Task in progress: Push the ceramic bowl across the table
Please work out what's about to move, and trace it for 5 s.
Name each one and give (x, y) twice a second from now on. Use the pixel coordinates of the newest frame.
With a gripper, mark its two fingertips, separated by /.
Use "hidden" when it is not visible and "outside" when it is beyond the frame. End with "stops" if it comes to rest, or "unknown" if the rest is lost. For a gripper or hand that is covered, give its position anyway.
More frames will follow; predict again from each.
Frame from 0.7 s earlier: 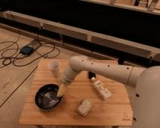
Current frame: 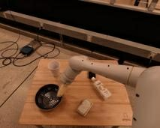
black ceramic bowl: (49, 97) (49, 97) (49, 97) (49, 97) (49, 97) (49, 97) (49, 97) (53, 96) (58, 95) (62, 94) (66, 94)
robot's right gripper: (58, 97)/(57, 83) (58, 97)/(57, 83) (58, 97)/(57, 83) (58, 97)/(57, 83) (55, 102)/(54, 87) (53, 108)/(52, 94) (56, 110)/(56, 97) (60, 108)/(61, 95) (65, 108)/(66, 95) (69, 107)/(70, 95) (74, 108)/(75, 96)

